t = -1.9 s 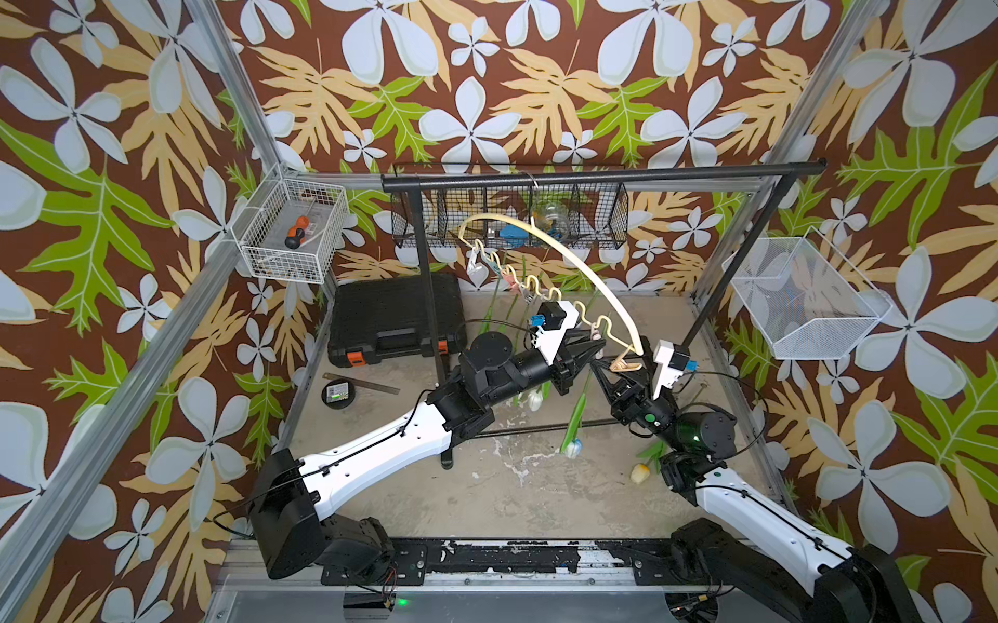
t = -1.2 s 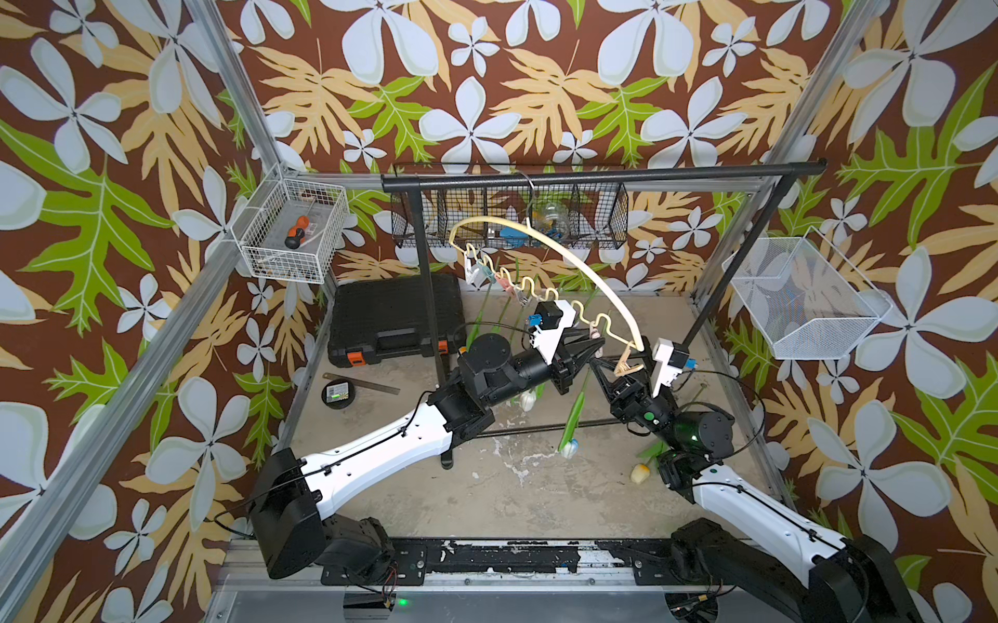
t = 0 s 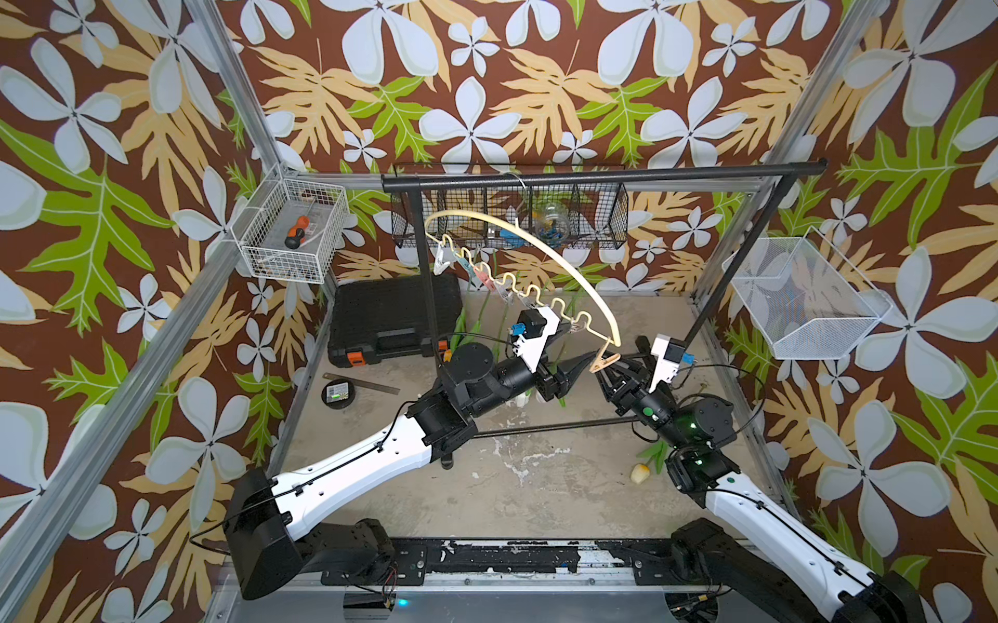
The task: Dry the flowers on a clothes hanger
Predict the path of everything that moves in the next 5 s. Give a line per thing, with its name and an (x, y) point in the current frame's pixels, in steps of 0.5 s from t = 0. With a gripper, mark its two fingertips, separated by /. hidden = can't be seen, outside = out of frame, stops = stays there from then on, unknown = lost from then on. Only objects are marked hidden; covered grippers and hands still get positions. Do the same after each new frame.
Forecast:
light blue tulip: (560, 371) (553, 379) (547, 385) (532, 381) (528, 381) (521, 384) (516, 385) (521, 384) (526, 383) stops
left gripper: (571, 326)/(599, 350) (552, 334)/(582, 359) (529, 345)/(561, 370) (514, 358)/(546, 381) stops
right gripper: (594, 368)/(616, 357) (604, 368)/(630, 364) (632, 393)/(655, 380) (658, 415)/(677, 399) (662, 423)/(681, 409) (659, 425)/(679, 414) (656, 424)/(676, 413) (661, 418)/(680, 409) (671, 411)/(688, 401) (677, 405)/(692, 392) (674, 401)/(688, 384)

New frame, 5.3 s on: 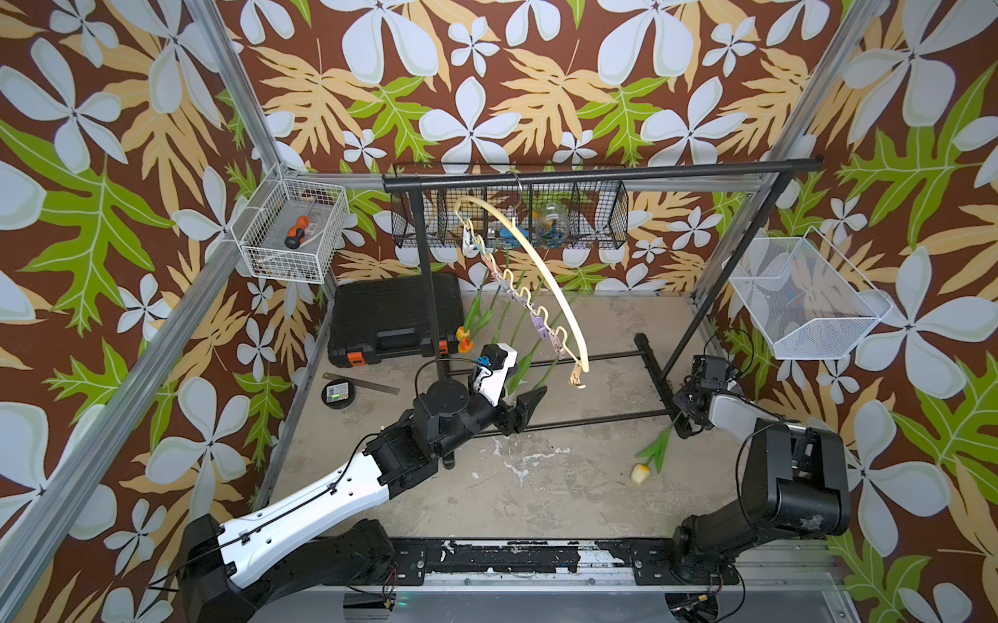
yellow tulip: (656, 449) (656, 449) (656, 449) (656, 447) (654, 441) (645, 430) (633, 419) (623, 415) (616, 415) (604, 418) (592, 419)
left gripper: (516, 360)/(547, 386) (518, 360)/(547, 386) (519, 360)/(549, 386) (521, 359)/(551, 385) (523, 354)/(553, 381) (534, 349)/(563, 374) (560, 349)/(585, 380) (576, 350)/(598, 380) (583, 350)/(599, 374) (589, 355)/(601, 369) (587, 357)/(602, 375)
right gripper: (672, 400)/(686, 383) (683, 388)/(696, 378) (675, 389)/(681, 384) (673, 388)/(677, 384) (676, 375)/(679, 372) (664, 361)/(667, 357) (631, 361)/(634, 358) (610, 367)/(613, 364) (601, 374)/(604, 371) (593, 381)/(596, 378) (589, 378)/(593, 374)

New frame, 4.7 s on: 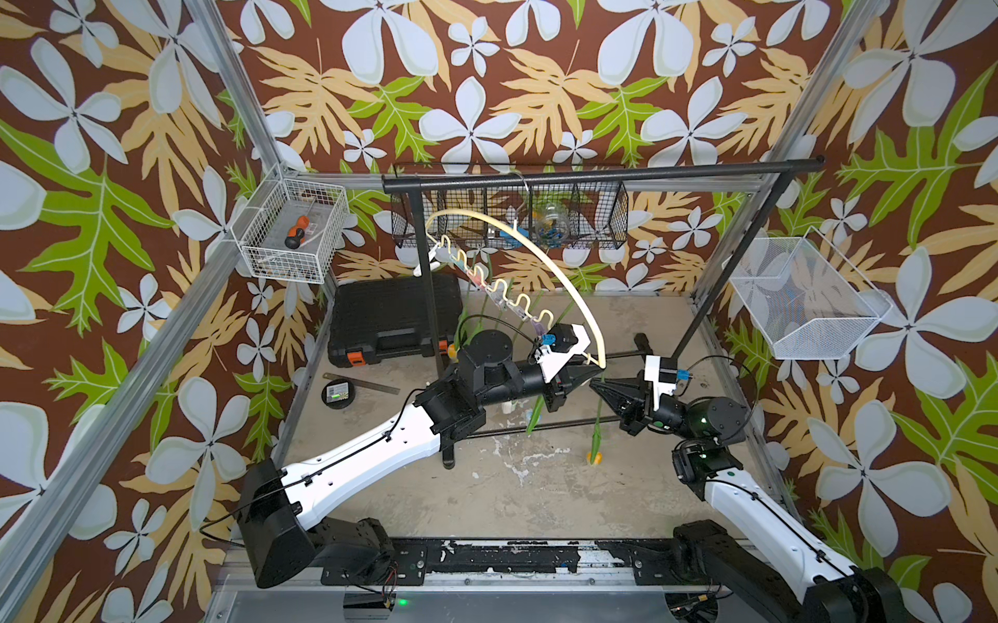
yellow clip hanger: (519, 283) (519, 274) (519, 277) (513, 277) (517, 275) (517, 276) (516, 277) (515, 279) (523, 281) (549, 284) (557, 284)
light blue tulip: (543, 394) (541, 382) (538, 386) (533, 386) (536, 387) (530, 389) (526, 389) (522, 389) (525, 388) (541, 386) (545, 386)
yellow tulip: (597, 421) (588, 417) (591, 411) (586, 408) (582, 410) (582, 411) (582, 411) (582, 411) (580, 415) (573, 422) (570, 421)
left gripper: (593, 358)/(602, 368) (583, 357)/(602, 380) (579, 354)/(597, 378) (574, 351)/(586, 371) (578, 353)/(586, 373) (580, 357)/(589, 375) (574, 358)/(583, 375) (569, 358)/(577, 375) (569, 358)/(575, 372) (577, 358)/(584, 372) (576, 362)/(586, 382)
right gripper: (589, 383)/(593, 380) (588, 375)/(593, 371) (591, 364)/(594, 360) (585, 361)/(590, 357) (583, 364)/(588, 360) (583, 364)/(588, 359) (580, 363)/(585, 358) (577, 361)/(582, 357) (577, 367)/(582, 362) (575, 382)/(580, 377) (575, 382)/(579, 377)

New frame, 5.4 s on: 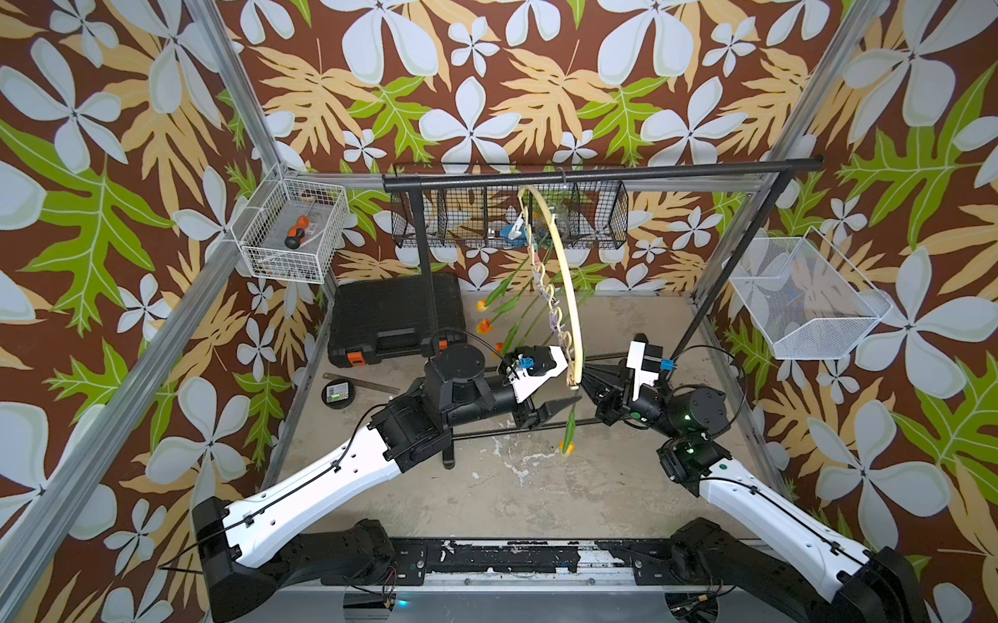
yellow tulip: (572, 414) (573, 414) (573, 414) (574, 414) (575, 415) (575, 416) (576, 416) (577, 417) (577, 417) (577, 417) (574, 436)

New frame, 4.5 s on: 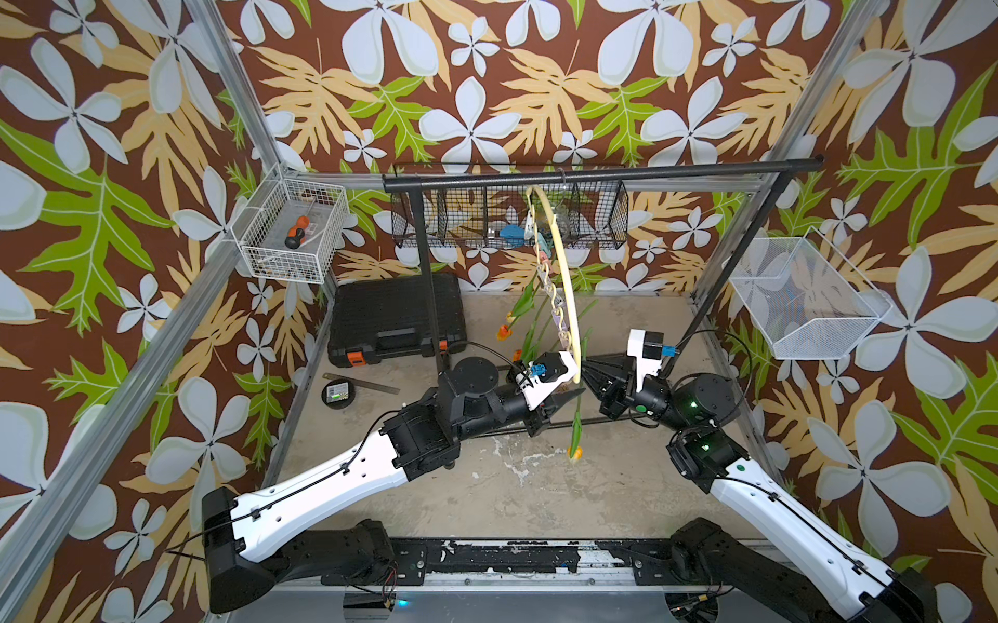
yellow clip hanger: (554, 282) (557, 283) (558, 280) (559, 276) (559, 274) (559, 274) (557, 274) (545, 281) (541, 285) (535, 283) (527, 281)
light blue tulip: (543, 386) (547, 385) (546, 383) (549, 380) (551, 378) (551, 379) (550, 380) (550, 387) (540, 387) (528, 382) (519, 381)
yellow tulip: (577, 417) (574, 436) (568, 449) (563, 452) (561, 452) (561, 452) (561, 452) (559, 452) (562, 434) (547, 424) (530, 421)
left gripper: (574, 366)/(585, 388) (575, 366)/(583, 382) (580, 361)/(588, 375) (582, 355)/(592, 369) (584, 351)/(594, 364) (588, 350)/(596, 362) (589, 350)/(597, 361) (581, 350)/(599, 367) (570, 351)/(596, 373) (550, 360)/(581, 382) (529, 373)/(563, 395)
right gripper: (577, 363)/(582, 358) (580, 372)/(585, 368) (582, 388)/(588, 382) (577, 393)/(584, 386) (575, 392)/(583, 386) (576, 392)/(584, 386) (576, 392)/(585, 386) (579, 394)/(589, 384) (580, 393)/(594, 380) (579, 385)/(593, 373) (585, 376)/(599, 365)

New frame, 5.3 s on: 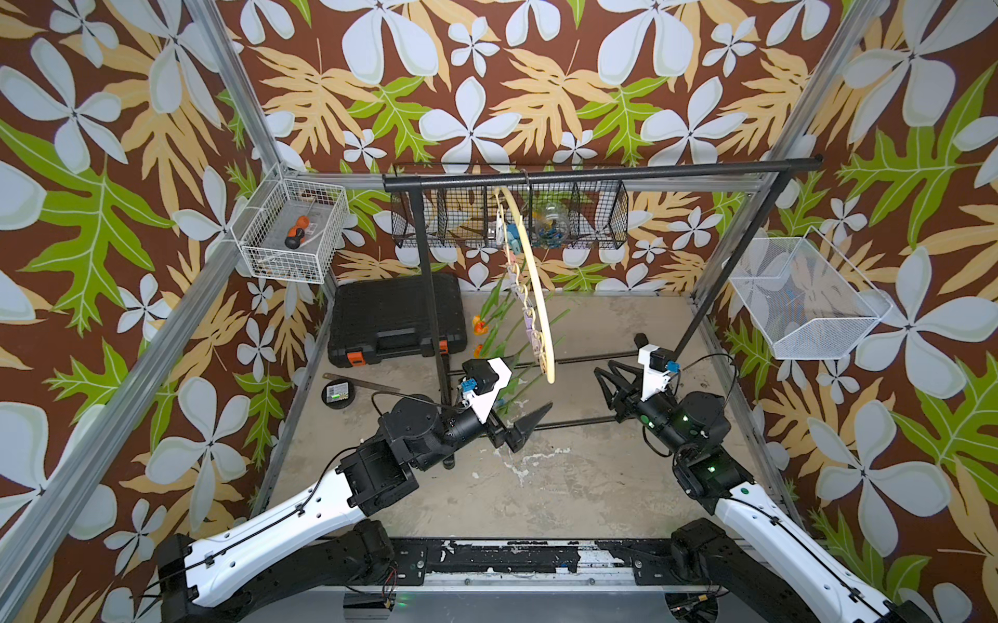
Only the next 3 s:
light blue tulip: (516, 383) (538, 383) (506, 384) (523, 383) (504, 383) stops
yellow tulip: (530, 414) (554, 421) (511, 406) (532, 420) (503, 411) (518, 416) (509, 414)
left gripper: (521, 380)/(554, 403) (502, 369)/(541, 392) (437, 373)/(468, 368) (372, 392)/(414, 378) (342, 406)/(385, 389) (352, 400)/(396, 387) (363, 389)/(407, 378)
right gripper: (594, 369)/(608, 361) (597, 366)/(611, 360) (630, 360)/(648, 353) (655, 384)/(670, 368) (657, 407)/(675, 388) (651, 409)/(669, 388) (644, 391)/(673, 380)

